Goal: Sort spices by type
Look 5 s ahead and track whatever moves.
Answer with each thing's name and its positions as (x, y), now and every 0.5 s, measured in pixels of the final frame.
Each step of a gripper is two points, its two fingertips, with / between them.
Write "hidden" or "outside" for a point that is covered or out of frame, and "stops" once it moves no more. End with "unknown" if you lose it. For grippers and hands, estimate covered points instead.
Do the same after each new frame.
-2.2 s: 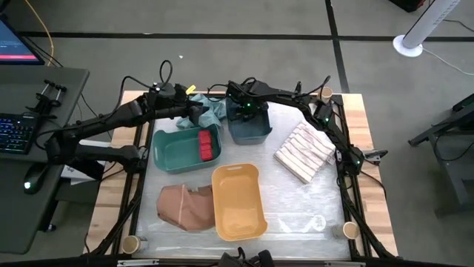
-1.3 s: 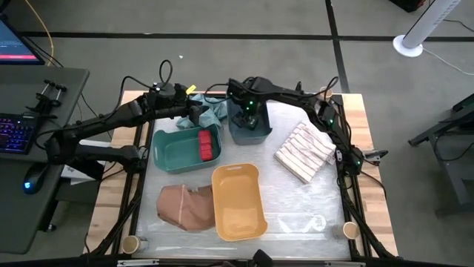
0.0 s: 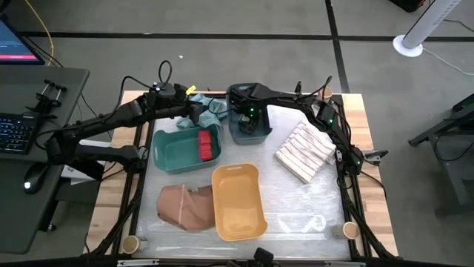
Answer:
dark green spice box: (247, 125) (246, 125) (243, 115) (240, 107) (238, 106) (237, 107) (236, 109) (236, 95) (238, 82) (250, 88) (249, 92)
robot's left gripper: (203, 104)/(208, 107) (203, 104)/(208, 107) (204, 101)/(209, 107) (209, 94)/(212, 105) (228, 104)/(227, 115) (235, 102)/(233, 112) (237, 108)/(236, 114) (227, 99)/(227, 102) (236, 85)/(238, 86) (241, 94)/(243, 97) (245, 99)/(247, 102)
robot's right gripper: (249, 127)/(255, 116) (251, 128)/(256, 119) (252, 123)/(256, 113) (246, 120)/(250, 111) (238, 114)/(245, 109) (236, 115)/(243, 111) (235, 118)/(243, 113) (241, 101)/(251, 96) (250, 85)/(261, 80) (245, 92)/(256, 87) (248, 94)/(251, 92)

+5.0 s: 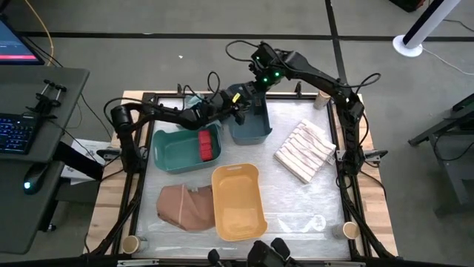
dark green spice box: (249, 92) (248, 98) (247, 101) (247, 99) (248, 96) (246, 96) (242, 96) (241, 97) (241, 100) (241, 101) (244, 104)
robot's left gripper: (245, 99)/(247, 102) (244, 101)/(247, 105) (243, 103)/(246, 107) (243, 98)/(246, 103) (244, 99)/(245, 102) (243, 102)/(244, 105) (240, 98)/(241, 102) (241, 98)/(242, 102) (243, 98)/(244, 105) (241, 97)/(243, 108) (230, 95)/(233, 107)
robot's right gripper: (248, 94)/(251, 92) (247, 99)/(247, 99) (246, 103)/(246, 103) (250, 95)/(250, 95) (249, 96)/(251, 92) (249, 105)/(248, 93) (245, 104)/(244, 92) (243, 104)/(242, 95) (243, 103)/(242, 97) (244, 103)/(243, 97) (248, 99)/(248, 92)

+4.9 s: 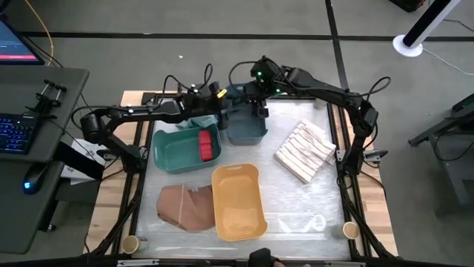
dark green spice box: (243, 103) (247, 106) (249, 108) (250, 109) (250, 109) (249, 110) (248, 112) (250, 117) (251, 123) stops
robot's left gripper: (236, 99)/(238, 110) (190, 68)/(199, 78) (182, 66)/(192, 75) (188, 72)/(196, 81) (214, 93)/(215, 94) (223, 105)/(223, 105) (229, 110)/(229, 110) (229, 110)/(229, 110) (228, 109)/(228, 109) (226, 103)/(226, 103) (225, 102)/(225, 102)
robot's right gripper: (246, 101)/(245, 95) (243, 95)/(247, 92) (242, 100)/(247, 100) (246, 106)/(251, 106) (246, 106)/(251, 105) (246, 106)/(251, 106) (246, 107)/(251, 106) (247, 113)/(253, 112) (246, 109)/(254, 107) (246, 116)/(253, 113) (245, 120)/(252, 115)

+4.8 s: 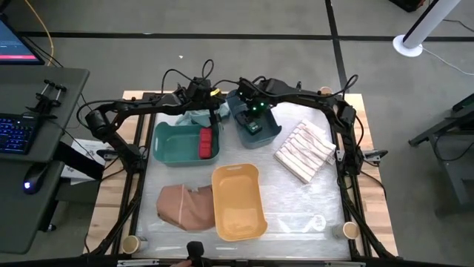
dark green spice box: (253, 125) (253, 125) (253, 125) (252, 125) (251, 124) (251, 123) (250, 121) (252, 119) (255, 116) (254, 114) (253, 112)
robot's left gripper: (225, 102)/(225, 102) (225, 102)/(225, 102) (225, 102)/(225, 102) (225, 102)/(225, 102) (225, 103)/(225, 103) (225, 102)/(225, 102) (222, 91)/(222, 91) (229, 113)/(229, 113) (231, 106)/(231, 107) (238, 106)/(238, 115) (243, 110)/(241, 120)
robot's right gripper: (246, 120)/(252, 116) (244, 125)/(254, 117) (247, 127)/(259, 117) (247, 129)/(260, 120) (247, 132)/(261, 124) (254, 134)/(262, 128) (254, 125)/(262, 118) (250, 135)/(257, 129) (257, 125)/(261, 121) (257, 126)/(261, 123) (252, 120)/(258, 117)

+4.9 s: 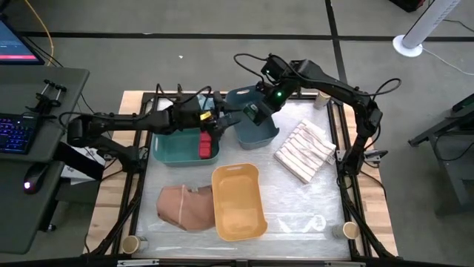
dark green spice box: (253, 112) (251, 112) (247, 114) (246, 115) (246, 115) (245, 111) (244, 108) (239, 105) (232, 99) stops
robot's left gripper: (241, 109)/(240, 119) (246, 107)/(244, 116) (247, 113)/(245, 122) (246, 112)/(244, 120) (245, 115)/(244, 118) (244, 110)/(243, 114) (245, 108)/(244, 111) (242, 105)/(242, 109) (234, 98)/(236, 101) stops
robot's right gripper: (254, 123)/(259, 119) (249, 123)/(258, 120) (243, 124)/(251, 121) (244, 127)/(252, 124) (244, 127)/(250, 124) (248, 114)/(254, 111) (246, 112)/(253, 108) (250, 115)/(258, 110) (253, 97)/(262, 86) (248, 105)/(249, 90) (241, 107)/(241, 92)

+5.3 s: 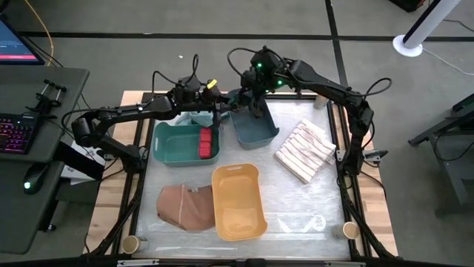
dark green spice box: (235, 101) (238, 101) (248, 101) (248, 108) (250, 109) stops
robot's left gripper: (235, 101)/(236, 105) (234, 97)/(236, 104) (213, 77)/(220, 89) (205, 80)/(213, 90) (205, 81)/(213, 91) (205, 81)/(213, 91) (204, 82)/(213, 92) (203, 86)/(211, 96) (202, 106)/(207, 115) (206, 123)/(208, 130) (229, 147)/(232, 156)
robot's right gripper: (238, 103)/(239, 93) (240, 102)/(240, 97) (251, 93)/(254, 89) (246, 107)/(251, 106) (249, 107)/(254, 105) (250, 109)/(256, 107) (246, 110)/(252, 107) (255, 97)/(261, 93) (274, 118)/(278, 112) (302, 159)/(307, 154) (302, 180)/(307, 176)

